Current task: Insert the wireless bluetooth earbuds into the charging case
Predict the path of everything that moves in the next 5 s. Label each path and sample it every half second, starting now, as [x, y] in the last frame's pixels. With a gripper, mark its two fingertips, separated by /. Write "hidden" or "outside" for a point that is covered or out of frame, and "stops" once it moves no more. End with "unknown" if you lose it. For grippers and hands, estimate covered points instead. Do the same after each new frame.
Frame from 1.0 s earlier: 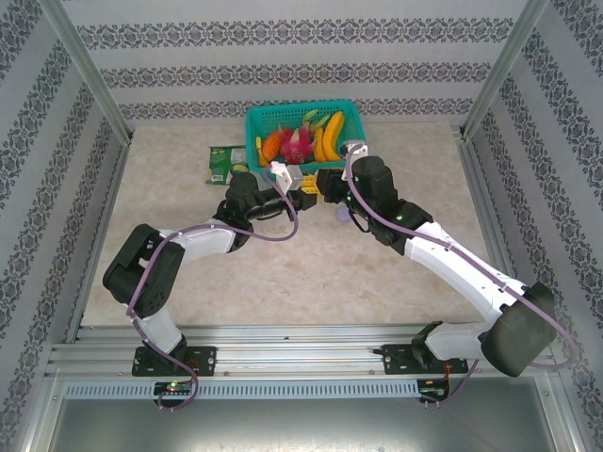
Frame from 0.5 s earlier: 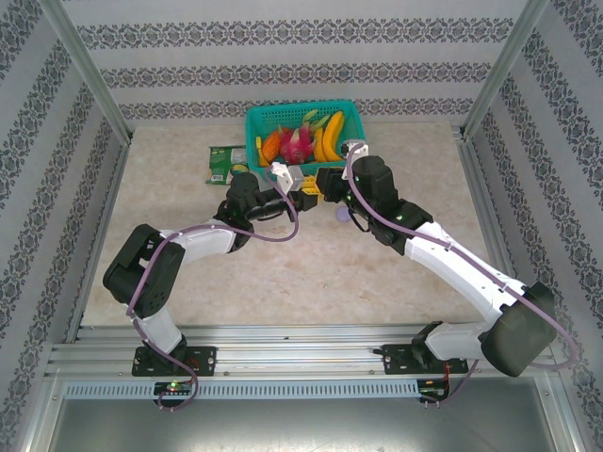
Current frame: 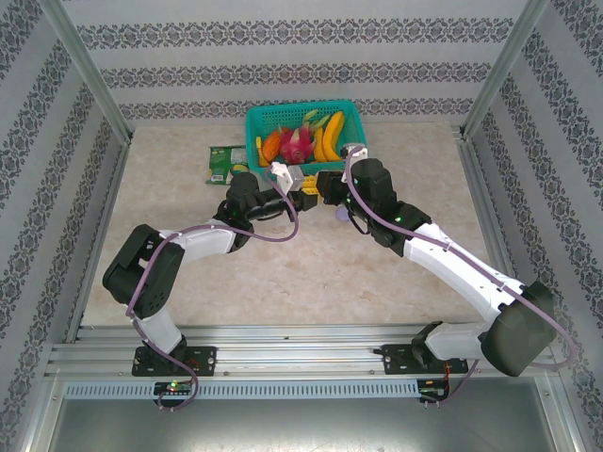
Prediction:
pink earbud charging case: hidden hidden hidden hidden [323, 183] [322, 186] [322, 194] [312, 199] [306, 202] hidden [298, 219]
robot's left gripper: [322, 185]/[325, 189] [322, 185]/[324, 190] [321, 186]/[324, 191] [321, 185]/[324, 189] [321, 186]/[323, 191] [319, 189]/[322, 194] [319, 194]/[322, 199] [314, 193]/[317, 197] [303, 210]/[307, 211] [303, 220]/[308, 220] [281, 219]/[308, 217]
robot's right gripper: [321, 175]/[327, 175] [319, 176]/[324, 176] [316, 178]/[324, 177] [315, 173]/[328, 174] [336, 148]/[348, 151] [325, 165]/[331, 167] [326, 182]/[331, 184] [348, 201]/[357, 205] [357, 224]/[367, 228] [363, 223]/[373, 228] [367, 220]/[380, 226]

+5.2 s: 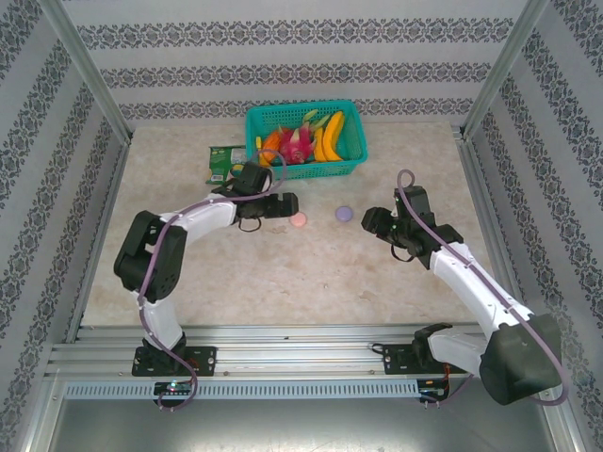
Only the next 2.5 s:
robot's left gripper: [265, 210]/[294, 207] [239, 189]/[270, 189] [204, 190]/[240, 193] [187, 191]/[223, 195] [174, 217]/[207, 218] [181, 210]/[213, 212]
robot's right gripper: [368, 220]/[382, 227] [374, 206]/[403, 220] [398, 190]/[433, 198] [411, 200]/[446, 208] [397, 214]/[429, 218] [391, 205]/[423, 206]

